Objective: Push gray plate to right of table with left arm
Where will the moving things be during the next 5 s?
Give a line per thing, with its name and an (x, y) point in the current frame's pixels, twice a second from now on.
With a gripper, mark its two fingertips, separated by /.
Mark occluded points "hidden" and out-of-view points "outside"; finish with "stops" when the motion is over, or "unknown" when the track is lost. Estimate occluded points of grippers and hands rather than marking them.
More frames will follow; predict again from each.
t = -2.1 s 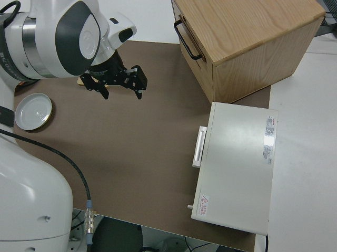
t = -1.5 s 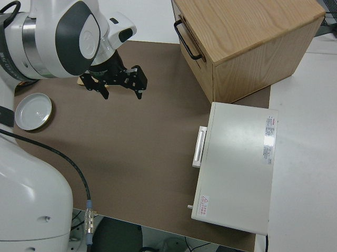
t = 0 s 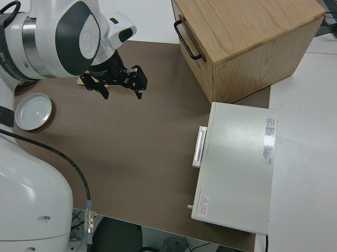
left gripper: outside outside (7, 102)/(2, 110) (11, 104)/(5, 112) (16, 107)/(9, 115) (21, 109)/(12, 118) (23, 110)/(14, 118) (26, 111)/(16, 118) (25, 111)/(18, 117) (23, 111)/(21, 113) (24, 111)/(22, 113)

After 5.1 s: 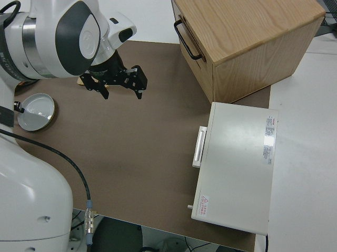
gray plate: (36, 112) (47, 115) (60, 119) (76, 123) (88, 128) (99, 132) (111, 137) stops
left gripper: (24, 111)/(23, 113) (34, 114)/(33, 116) (46, 118)/(45, 120) (61, 124)/(59, 126) (72, 129)/(71, 131) (83, 133)/(81, 135) (94, 138)/(92, 140) (97, 136)/(91, 140) (99, 134)/(87, 138) (83, 125)/(72, 128) (61, 116)/(50, 118)

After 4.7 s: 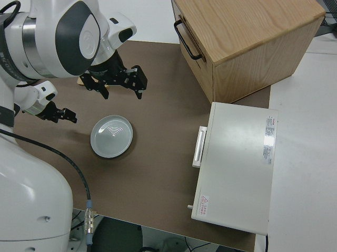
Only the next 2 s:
left gripper: (76, 121)/(65, 123) (48, 111)/(36, 114) (19, 101)/(6, 104) outside outside

